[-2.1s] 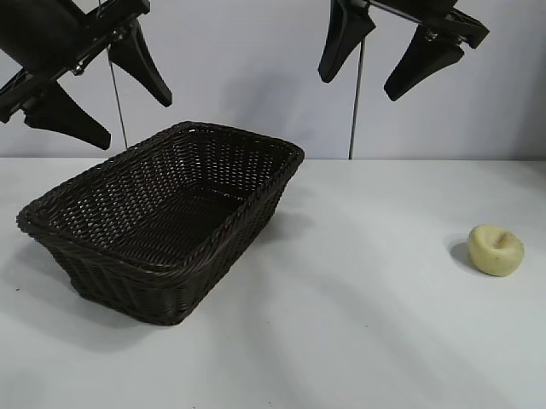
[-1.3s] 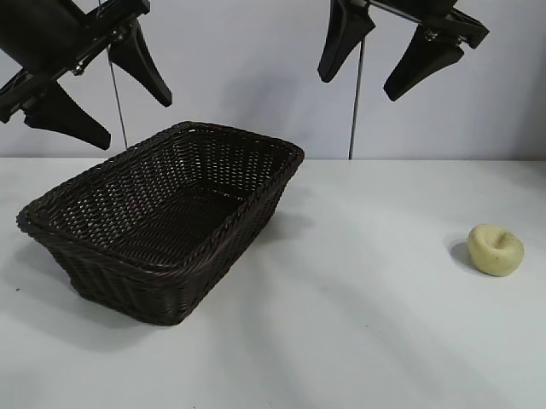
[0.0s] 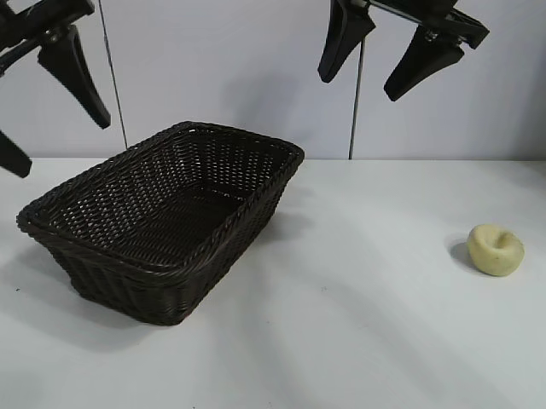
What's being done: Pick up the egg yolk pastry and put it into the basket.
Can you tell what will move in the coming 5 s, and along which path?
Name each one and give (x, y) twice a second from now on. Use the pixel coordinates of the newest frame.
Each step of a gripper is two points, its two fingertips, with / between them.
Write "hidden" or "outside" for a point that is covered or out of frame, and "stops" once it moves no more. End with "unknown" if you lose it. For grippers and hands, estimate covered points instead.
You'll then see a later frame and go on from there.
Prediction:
dark wicker basket: (162, 221) (162, 221) (162, 221) (162, 221) (174, 223) (189, 215) (214, 202) (246, 207) (244, 227) (248, 228) (248, 233)
robot's left gripper: (50, 178)/(105, 148) (24, 241)/(78, 197) (49, 276)/(98, 233) (57, 322)/(102, 282) (80, 300)/(89, 292) (75, 275)/(85, 267) (86, 240)/(97, 234) (131, 207)/(139, 204) (143, 219)/(151, 217) (147, 222)/(157, 220) (135, 223)/(171, 213)

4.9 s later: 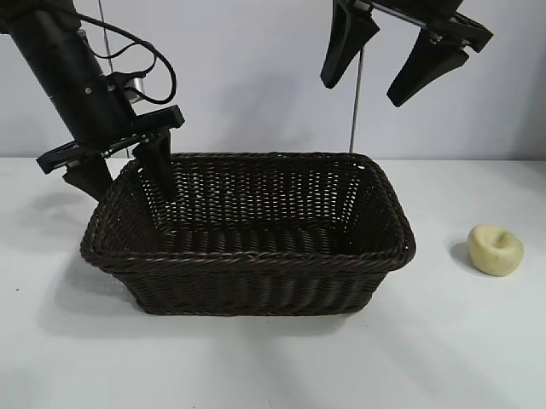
pale yellow egg yolk pastry: (496, 250) (496, 250) (496, 250) (496, 250) (496, 250) (496, 250) (496, 250) (496, 250) (499, 247) (502, 177) (472, 121)
robot's left gripper: (139, 223)/(174, 213) (117, 176)/(155, 167) (104, 102)/(146, 84) (137, 141)/(176, 118) (138, 140)/(177, 117) (141, 137)/(179, 114) stops
robot's right gripper: (336, 99)/(379, 112) (336, 99)/(379, 112) (337, 101)/(380, 114) (337, 101)/(380, 114) (369, 109)/(413, 118) (463, 145)/(511, 150) (471, 231)/(518, 232) (475, 263)/(521, 261) (496, 266)/(502, 266) (498, 196)/(503, 196) (468, 138)/(473, 139)

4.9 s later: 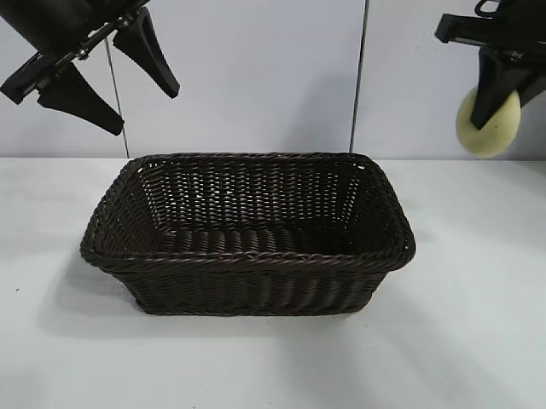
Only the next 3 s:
pale yellow egg yolk pastry: (488, 121) (386, 120) (327, 155) (314, 215) (309, 241) stops
robot's right gripper: (479, 139)/(484, 140) (380, 140)/(385, 141) (313, 175)/(318, 176) (282, 190)/(321, 193) (312, 166)/(355, 172) (357, 104)/(400, 120) (357, 104)/(399, 120)

